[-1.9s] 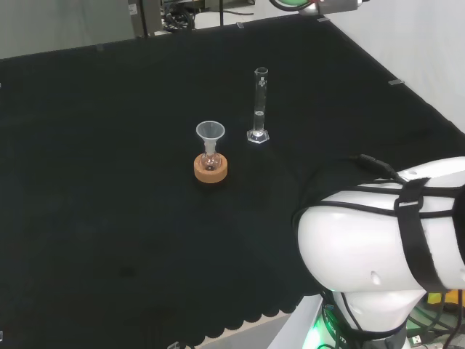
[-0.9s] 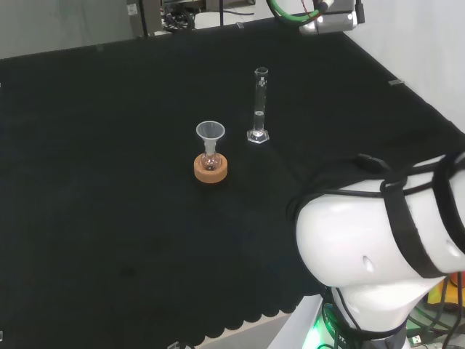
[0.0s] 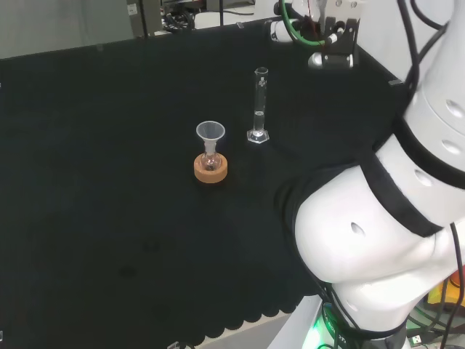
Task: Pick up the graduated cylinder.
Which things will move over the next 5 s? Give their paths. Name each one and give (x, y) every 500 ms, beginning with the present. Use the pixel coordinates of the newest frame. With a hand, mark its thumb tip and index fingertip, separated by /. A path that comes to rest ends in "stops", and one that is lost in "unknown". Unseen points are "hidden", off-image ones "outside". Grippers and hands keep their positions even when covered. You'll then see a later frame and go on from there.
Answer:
white and black robot hand: (267, 26)/(277, 9) (275, 18)/(285, 4) (278, 11)/(289, 0) (270, 29)/(279, 17) (266, 64)/(273, 43) (267, 80)/(272, 57) (266, 93)/(269, 67) (264, 103)/(264, 76) (258, 107)/(260, 79) (255, 108)/(257, 81) (254, 108)/(257, 82)

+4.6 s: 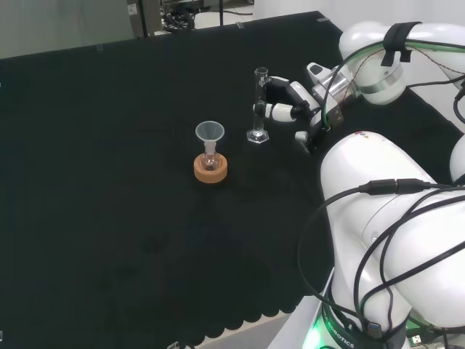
white and black robot hand: (255, 108)/(257, 81) (254, 108)/(256, 82) (253, 110)/(254, 84) (253, 110)/(253, 85) (253, 110)/(252, 86) (254, 108)/(252, 87) (254, 108)/(252, 87) (254, 108)/(252, 87) (254, 108)/(252, 88) (252, 108)/(251, 90) (249, 111)/(246, 96)

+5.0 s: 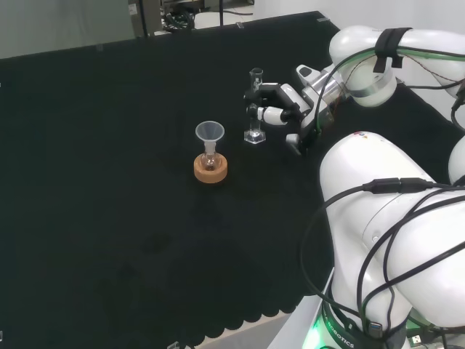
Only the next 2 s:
glass graduated cylinder: (255, 107) (260, 100) (262, 93) (265, 90) (267, 89)
white and black robot hand: (249, 111)/(246, 96) (252, 103)/(248, 92) (255, 98)/(250, 88) (258, 95)/(252, 86) (259, 94)/(254, 86)

